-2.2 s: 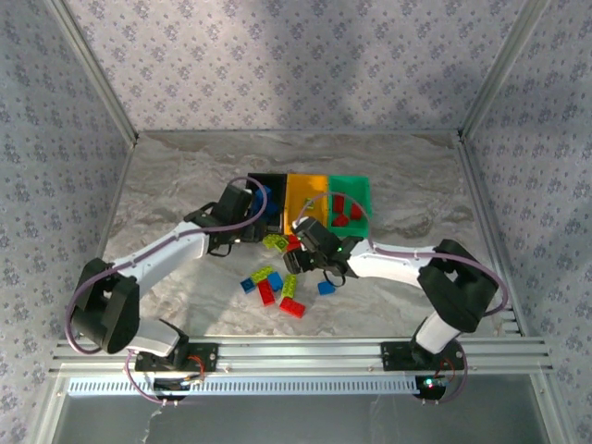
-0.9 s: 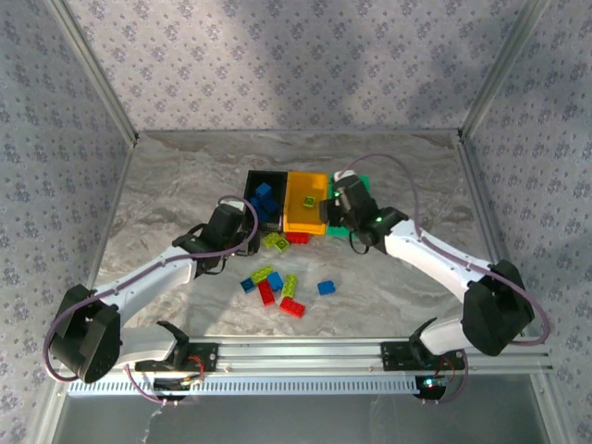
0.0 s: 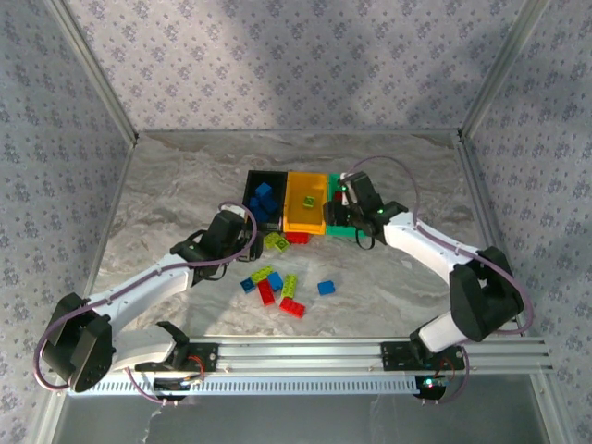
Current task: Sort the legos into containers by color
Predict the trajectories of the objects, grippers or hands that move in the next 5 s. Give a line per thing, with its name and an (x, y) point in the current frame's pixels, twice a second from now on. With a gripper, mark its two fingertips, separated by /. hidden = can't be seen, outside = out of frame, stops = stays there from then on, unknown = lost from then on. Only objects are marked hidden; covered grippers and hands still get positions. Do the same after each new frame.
small lime brick: (281, 244) (281, 244) hidden hidden hidden hidden hidden hidden hidden hidden (295, 203)
robot's left gripper: (231, 238)/(256, 241) (230, 242)/(256, 244) (228, 241)/(254, 243) (228, 241)/(254, 243) (227, 242)/(253, 244) (228, 242)/(253, 244) (230, 245)/(255, 247) (232, 249)/(256, 250) (234, 247)/(259, 248) (232, 249)/(257, 250) (226, 253)/(251, 253)
robot's right gripper: (329, 211)/(348, 210) (284, 260)/(301, 253) (276, 256)/(294, 249) (274, 245)/(291, 238) (275, 246)/(284, 241) (280, 227)/(290, 223) (297, 188)/(314, 185) (285, 231)/(303, 225) (284, 236)/(307, 233) (276, 233)/(301, 233) (282, 226)/(306, 229)

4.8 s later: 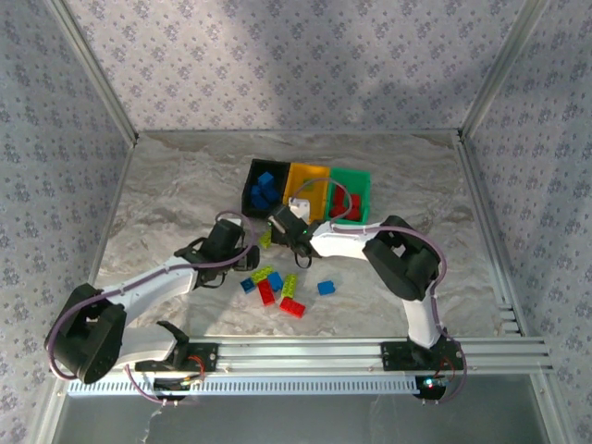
lime brick: (267, 239) (267, 239) (267, 239) (267, 239) (267, 239) (267, 239) (267, 239) (267, 239) (267, 239) (278, 223) (297, 197)
robot's left gripper: (229, 253)/(253, 254) (224, 251)/(248, 250) (223, 252)/(247, 251) (225, 255)/(250, 254) (226, 249)/(250, 246) (234, 240)/(258, 238) (251, 232)/(274, 235) (260, 236)/(277, 243) (263, 240)/(271, 243) (276, 207)/(285, 209) (294, 187)/(306, 189)
robot's right gripper: (281, 229)/(305, 231) (286, 230)/(305, 231) (300, 238)/(309, 238) (340, 196)/(350, 197) (341, 189)/(355, 191) (336, 210)/(353, 210) (337, 227)/(354, 226) stops

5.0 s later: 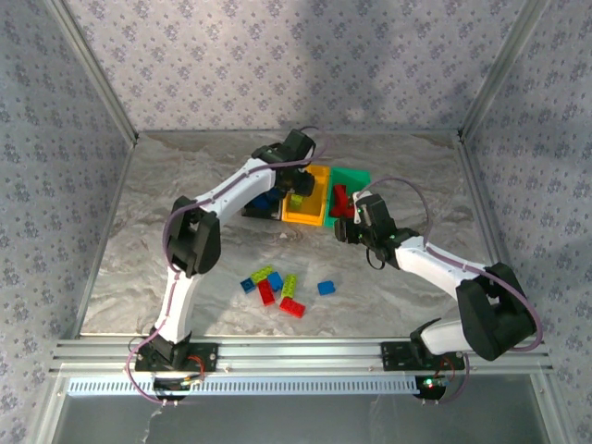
lime brick: (297, 197) (303, 205) (303, 205) (303, 205) (303, 210) stops
long lime brick: (289, 286) (289, 286) (289, 286) (289, 286) (289, 286) (289, 286) (289, 286) hidden hidden hidden (316, 235)
robot's left gripper: (294, 186)/(306, 189) (275, 195)/(289, 199) (259, 197)/(270, 197) (261, 205)/(270, 205) (261, 212)/(271, 212) (261, 213)/(272, 213) (244, 224)/(257, 224) (238, 232)/(251, 232) (235, 234)/(248, 233) (235, 233)/(248, 232) (234, 240)/(248, 240)
robot's right gripper: (339, 225)/(357, 223) (340, 225)/(357, 223) (339, 224)/(357, 222) (339, 224)/(357, 222) (339, 224)/(357, 222) (336, 226)/(354, 224) (295, 266)/(312, 259) (280, 297)/(301, 289) (283, 292)/(301, 286) (301, 275)/(310, 273) (316, 224)/(325, 223)

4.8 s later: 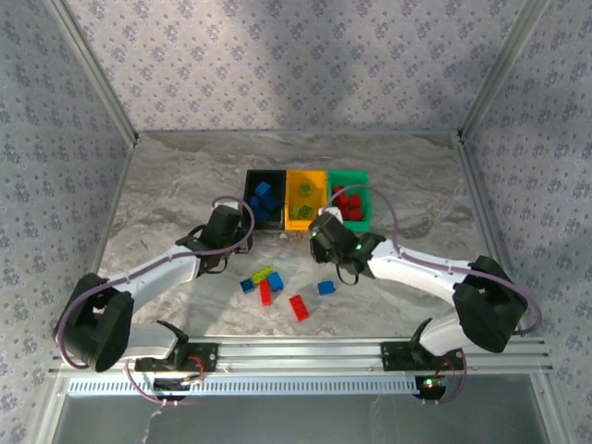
long lime brick: (316, 241) (316, 226) (316, 211) (316, 196) stops
long lime brick: (262, 274) hidden hidden hidden hidden hidden (290, 205) (299, 200) stops
blue brick: (275, 281) (279, 283) (283, 285) stops
robot's left gripper: (233, 236)/(247, 235) (244, 251)/(257, 252) (251, 269)/(266, 274) (253, 271)/(271, 281) (258, 269)/(271, 275) (266, 254)/(274, 258) (287, 196)/(296, 199) (290, 190)/(307, 196) (265, 217)/(282, 222) (246, 222)/(264, 225) (239, 221)/(257, 224)
robot's right gripper: (316, 245)/(325, 244) (299, 199)/(313, 198) (303, 208)/(319, 206) (310, 218)/(327, 215) (313, 219)/(330, 217) (318, 220)/(335, 217) (326, 240)/(344, 237) (327, 257)/(345, 254) (322, 281)/(341, 277) (314, 286)/(332, 282) (312, 291)/(329, 285)

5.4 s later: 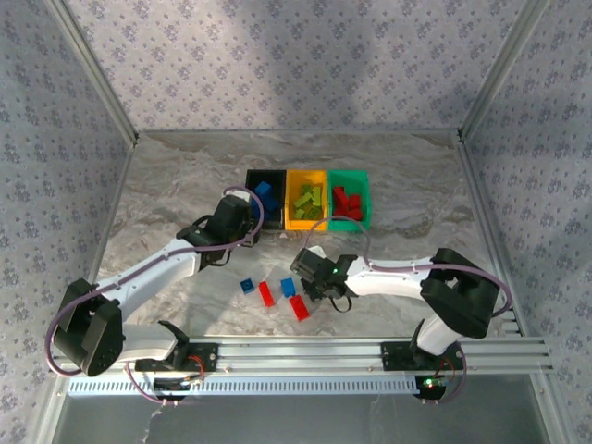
robot's left gripper: (235, 224)/(254, 226) (229, 235)/(247, 235) (223, 246)/(241, 245) (226, 253)/(244, 252) (227, 252)/(245, 251) (228, 251)/(245, 250) (227, 250)/(244, 249) (225, 253)/(242, 252) (227, 264)/(245, 263) (225, 268)/(246, 265) (231, 277)/(251, 275)
robot's right gripper: (312, 287)/(320, 284) (293, 270)/(297, 268) (262, 212)/(268, 210) (268, 239)/(282, 233) (279, 288)/(294, 279) (286, 290)/(294, 285) (287, 282)/(295, 278) (272, 232)/(280, 229) (262, 198)/(270, 196) (265, 184)/(273, 182) (269, 187)/(277, 184)

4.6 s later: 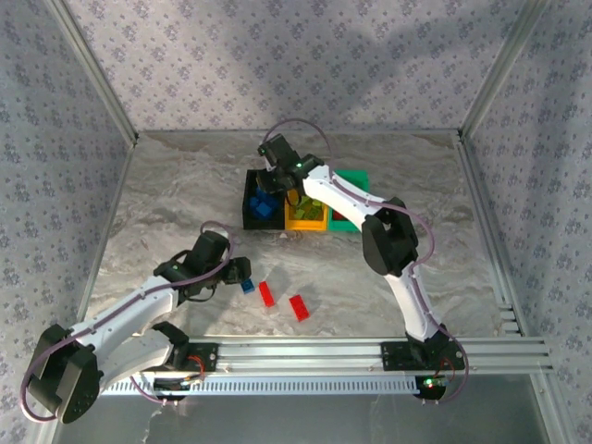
small blue brick: (247, 286) (247, 286) (247, 286) (247, 286) (247, 286) hidden hidden hidden hidden (243, 270) hidden
robot's left gripper: (226, 269)/(246, 267) (232, 279)/(252, 277) (232, 282)/(252, 281) (236, 280)/(256, 279) (232, 283)/(253, 283) (229, 290)/(251, 288) (231, 290)/(253, 289) (234, 280)/(255, 280) (235, 274)/(250, 275) (246, 258)/(255, 259) (258, 198)/(267, 198)
robot's right gripper: (264, 182)/(272, 180) (268, 187)/(278, 183) (271, 192)/(287, 186) (298, 220)/(315, 212) (312, 240)/(329, 231) (309, 244)/(325, 234) (310, 243)/(327, 234) (310, 243)/(327, 234) (310, 243)/(327, 234) (305, 247)/(321, 237) (305, 246)/(321, 235)

